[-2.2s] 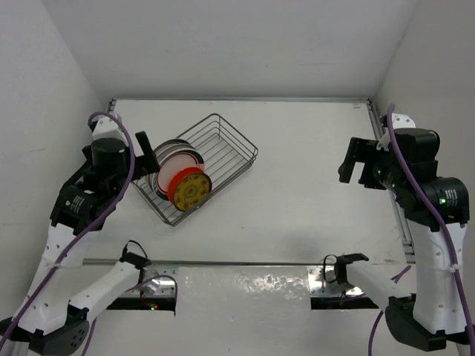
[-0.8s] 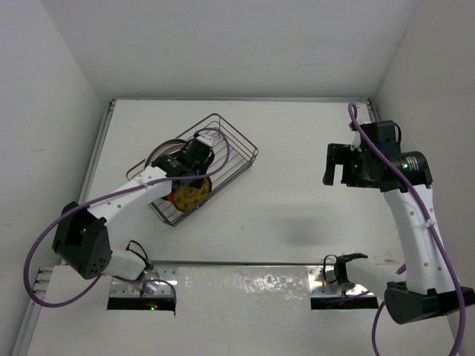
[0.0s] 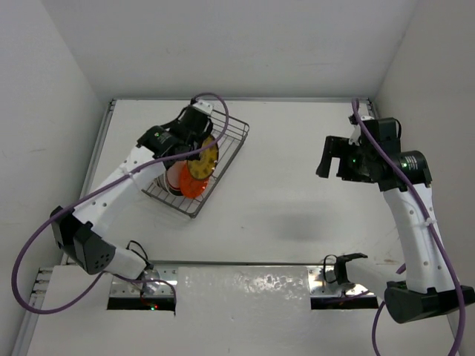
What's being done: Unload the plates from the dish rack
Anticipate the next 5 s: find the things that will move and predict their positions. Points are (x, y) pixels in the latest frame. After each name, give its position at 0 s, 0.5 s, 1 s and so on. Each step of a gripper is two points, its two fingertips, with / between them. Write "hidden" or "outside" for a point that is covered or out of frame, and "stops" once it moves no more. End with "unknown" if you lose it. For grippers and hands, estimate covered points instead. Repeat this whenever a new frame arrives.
yellow patterned plate: (203, 157) (247, 147) (288, 161) (311, 161) (314, 149) stops
orange plate: (194, 177) (194, 177) (194, 177) (194, 177) (195, 177) (195, 175) (193, 154) (232, 144) (284, 141) (316, 143) (315, 151)
robot's left gripper: (189, 150)/(191, 151) (243, 141)/(244, 141) (232, 143)/(257, 140) (194, 151)/(223, 155) (185, 159)/(208, 166) (185, 169)/(191, 170) (183, 146)/(185, 146) (228, 142)/(230, 142) (220, 142)/(245, 136) (163, 133)/(196, 132) (151, 146)/(184, 147)
robot's right gripper: (318, 171)/(348, 174) (277, 134)/(291, 140) (296, 145)/(297, 146) (329, 166)/(330, 166) (328, 148)/(348, 162) (313, 157)/(336, 169) (306, 155)/(328, 167) (260, 142)/(276, 146) (282, 137)/(283, 138) (327, 142)/(328, 143) (319, 143)/(337, 158)

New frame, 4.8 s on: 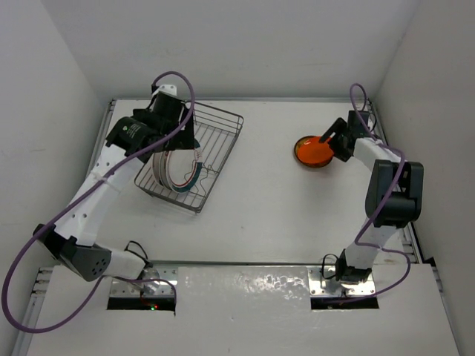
green-rimmed white plate: (184, 165) (184, 165) (184, 164) (185, 164) (197, 141) (248, 123) (269, 133) (274, 167) (263, 173) stops
robot's left gripper: (153, 141)/(187, 141) (154, 149)/(186, 152) (166, 149)/(184, 151) (172, 154)/(174, 154) (171, 128)/(173, 128) (226, 122)/(228, 122) (193, 122)/(220, 115) (138, 137)/(171, 132) (146, 146)/(167, 144) (155, 145)/(170, 145) (156, 137)/(173, 136)
robot's right gripper: (320, 141)/(334, 154) (316, 159)/(338, 171) (303, 171)/(329, 179) (304, 173)/(330, 180) (294, 159)/(319, 168) (260, 125)/(272, 130) (294, 131)/(295, 132) (289, 165)/(290, 165) (276, 168)/(297, 174) (287, 172)/(311, 176) (287, 174)/(312, 179)

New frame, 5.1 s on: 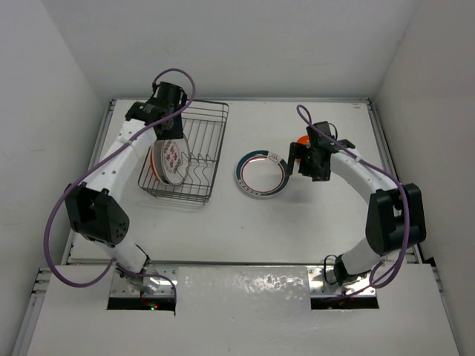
white plate with red characters: (174, 157) (176, 157) (182, 139) (226, 110) (249, 129) (267, 161) (265, 177) (261, 177) stops
green-rimmed white plate: (168, 156) (168, 156) (167, 156) (168, 155) (168, 155) (168, 155) (168, 155) (169, 155) (167, 148) (188, 132) (243, 129)
robot's left gripper: (159, 137)/(174, 136) (164, 147)/(169, 147) (159, 127)/(161, 127) (204, 108)/(206, 108) (197, 125)/(220, 116) (138, 131)/(169, 124) (136, 146)/(166, 142) (149, 150)/(169, 148) (153, 143)/(155, 143) (159, 116)/(161, 116) (213, 131)/(217, 129)
robot's right gripper: (287, 175)/(312, 179) (288, 175)/(312, 180) (285, 177)/(310, 184) (254, 126)/(266, 134) (264, 131)/(264, 132) (280, 166)/(281, 166) (270, 173)/(290, 177) (273, 177)/(295, 181) (275, 171)/(298, 175) (254, 137)/(269, 143) (249, 132)/(250, 133)

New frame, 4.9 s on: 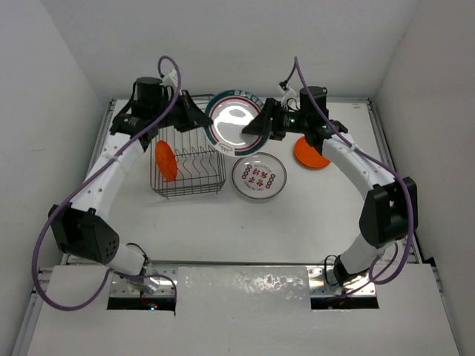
green-rimmed white plate: (237, 123) (259, 147) (266, 173) (262, 174) (260, 174) stops
orange plate: (166, 160) (166, 160) (166, 160) (166, 160) (166, 160) (166, 160) (166, 160) (167, 145) (184, 110) (232, 131) (233, 131)
robot's left gripper: (210, 121)/(212, 121) (165, 124)/(192, 114) (140, 144)/(170, 138) (139, 149)/(169, 145) (142, 149)/(171, 146) (151, 153)/(169, 151) (156, 159)/(160, 159) (151, 151)/(153, 151) (175, 105)/(176, 105) (216, 134)/(217, 133) (215, 134)/(216, 134)
robot's right gripper: (243, 130)/(254, 134) (270, 150)/(271, 151) (269, 173)/(281, 177) (269, 178)/(293, 176) (276, 187)/(301, 185) (272, 179)/(296, 179) (274, 185)/(298, 185) (269, 177)/(293, 178) (246, 141)/(262, 145) (246, 123)/(252, 125) (253, 128)/(268, 131)

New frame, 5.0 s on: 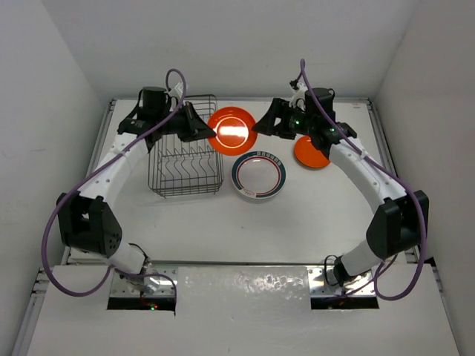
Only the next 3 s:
orange plate: (232, 131) (278, 135) (324, 140) (319, 152) (315, 151) stops
robot's left gripper: (214, 134)/(215, 134) (212, 133)/(224, 125) (164, 125)/(192, 117) (154, 138)/(184, 132) (152, 142)/(182, 136) (129, 136)/(161, 127) (117, 162)/(148, 151)
robot's right gripper: (253, 128)/(268, 131) (252, 128)/(252, 128) (337, 146)/(337, 146) (329, 144)/(342, 156) (325, 145)/(343, 161) (334, 132)/(366, 138) (345, 177)/(380, 181)

